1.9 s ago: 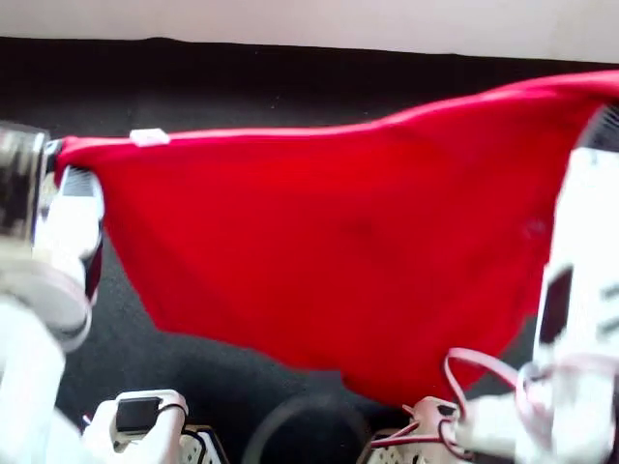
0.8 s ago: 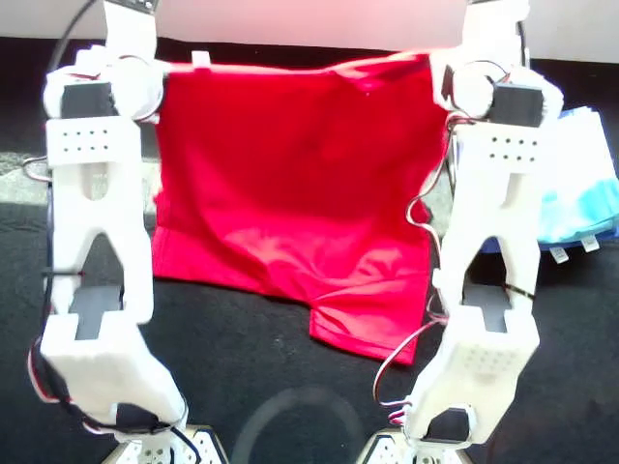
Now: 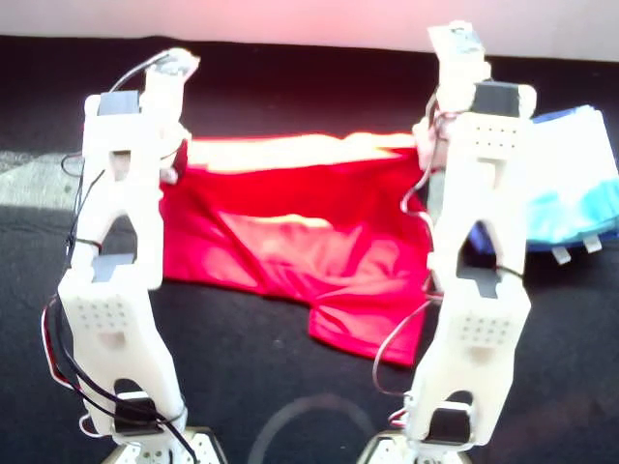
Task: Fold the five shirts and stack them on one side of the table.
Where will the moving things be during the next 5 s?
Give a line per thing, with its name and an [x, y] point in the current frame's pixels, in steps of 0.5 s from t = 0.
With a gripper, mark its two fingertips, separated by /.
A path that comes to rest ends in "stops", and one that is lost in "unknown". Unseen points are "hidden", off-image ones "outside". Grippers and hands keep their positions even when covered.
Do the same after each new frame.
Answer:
red shirt: [300, 227] [300, 224] [301, 209] [299, 222] stops
left gripper: [181, 160]/[173, 156] [181, 160]/[173, 156] [177, 119]/[169, 115] [179, 137]/[171, 134] [183, 142]/[175, 139] [190, 128]/[181, 124] [188, 136]/[171, 134] [194, 156]/[169, 152] [199, 164]/[173, 157] [201, 170]/[175, 158] [198, 172]/[177, 159]
right gripper: [423, 145]/[432, 143] [424, 130]/[433, 129] [423, 91]/[432, 89] [403, 137]/[413, 135] [406, 167]/[415, 165] [422, 141]/[432, 139] stops

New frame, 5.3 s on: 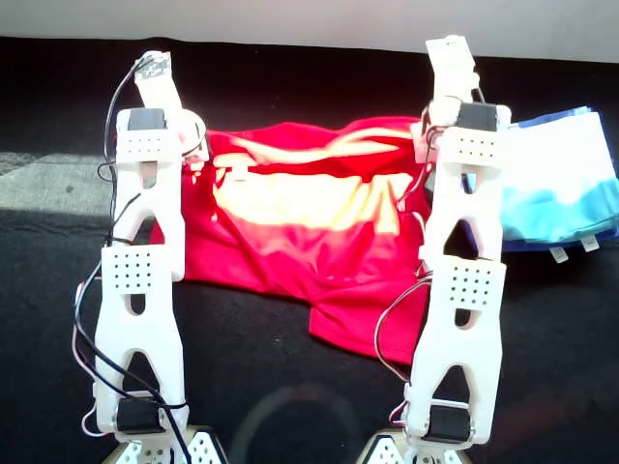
red shirt: [299, 223] [300, 225] [301, 226] [302, 226] [302, 226] [301, 220] [302, 210] [324, 182] [339, 151] [372, 234] [377, 249]
left gripper: [197, 171]/[181, 161] [199, 183]/[186, 176] [200, 195]/[191, 190] [204, 206]/[196, 202] [203, 209]/[196, 205] [183, 166]/[175, 162] [162, 124]/[153, 120] [147, 106]/[137, 102] [112, 106]/[101, 100] [108, 141]/[93, 137] [112, 196]/[96, 192]
right gripper: [421, 142]/[430, 140] [422, 138]/[431, 136] [422, 134]/[432, 132] [422, 136]/[432, 134] [422, 136]/[431, 134] [427, 123]/[437, 121] [437, 100]/[447, 98] [486, 58]/[501, 55] [558, 43]/[579, 35] [610, 164]/[617, 159] [584, 116]/[605, 110]

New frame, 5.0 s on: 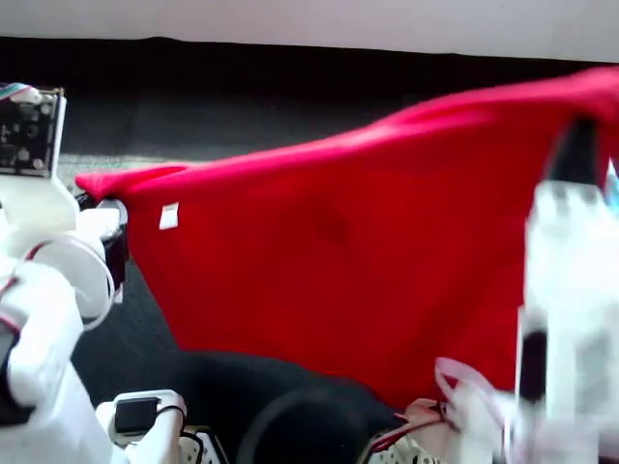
red shirt: [377, 249] [322, 215] [311, 196] [310, 213] [309, 223] [310, 232] [310, 240] [309, 245] [309, 250] [306, 251] [304, 252]
left gripper: [112, 196]/[96, 192] [136, 166]/[124, 162] [157, 127]/[146, 123] [168, 151]/[158, 148] [170, 170]/[161, 166] [169, 208]/[161, 204] [168, 244]/[161, 240] [169, 266]/[161, 262] [169, 288]/[161, 284] [170, 290]/[159, 285] [171, 291]/[155, 284]
right gripper: [584, 116]/[605, 110] [446, 63]/[459, 59] [410, 32]/[421, 29] [390, 94]/[401, 91] [401, 126]/[411, 123] [416, 138]/[426, 135] [426, 169]/[436, 166] [431, 231]/[440, 229] [435, 293]/[445, 291] [429, 307]/[441, 306] [424, 319]/[439, 318]

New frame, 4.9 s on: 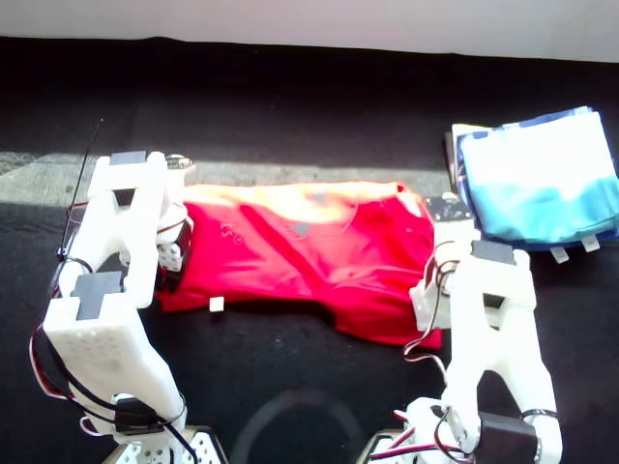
red shirt: [304, 252] [304, 252] [304, 252] [303, 242] [303, 227] [303, 220] stops
left gripper: [170, 291]/[158, 285] [179, 267]/[152, 259] [178, 225]/[151, 217] [176, 207]/[158, 200] [180, 202]/[168, 197] [185, 196]/[171, 191] [191, 249]/[175, 242] [200, 268]/[188, 261] [210, 274]/[201, 267] [198, 276]/[188, 271] [187, 276]/[177, 272]
right gripper: [425, 319]/[437, 318] [420, 296]/[443, 295] [404, 244]/[429, 241] [384, 203]/[402, 199] [377, 177]/[389, 174] [386, 151]/[402, 148] [392, 136]/[409, 134] [392, 138]/[409, 135] [384, 161]/[402, 158] [358, 230]/[377, 225] [347, 274]/[368, 267]

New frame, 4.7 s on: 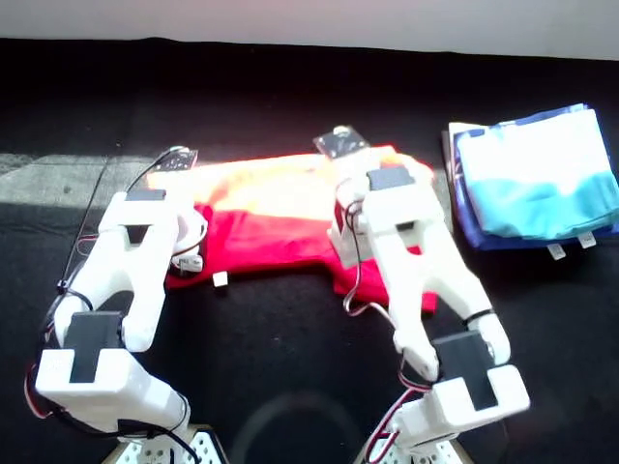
right gripper: [344, 263]/[365, 256] [348, 281]/[369, 275] [344, 272]/[365, 264] [328, 278]/[348, 269] [337, 281]/[356, 274] [339, 281]/[352, 276] [347, 281]/[358, 276] [347, 278]/[358, 273] [347, 275]/[357, 270] [347, 266]/[359, 261] [354, 253]/[372, 247]

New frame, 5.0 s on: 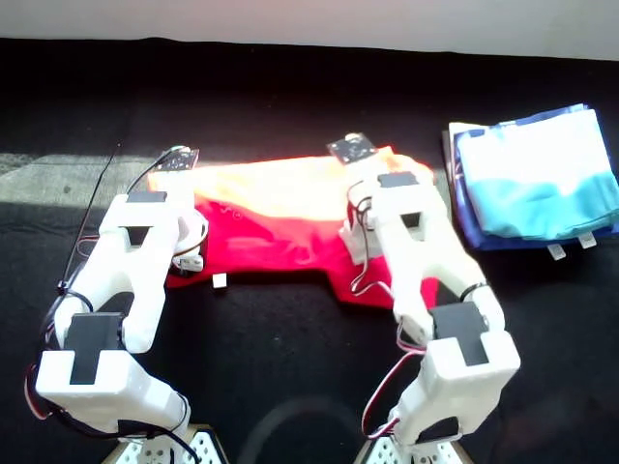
red shirt: [303, 223] [304, 223] [305, 219] [305, 219] [305, 219] [305, 219] [305, 219] [304, 217] [301, 212] [295, 204] [295, 204]
right gripper: [354, 253]/[372, 247] [397, 184]/[415, 179] [397, 173]/[408, 169] [400, 161]/[416, 157] [380, 175]/[399, 171] [363, 223]/[380, 218] [357, 283]/[371, 277] [366, 278]/[377, 273] [376, 247]/[386, 244] [377, 187]/[387, 183] [370, 161]/[380, 158]

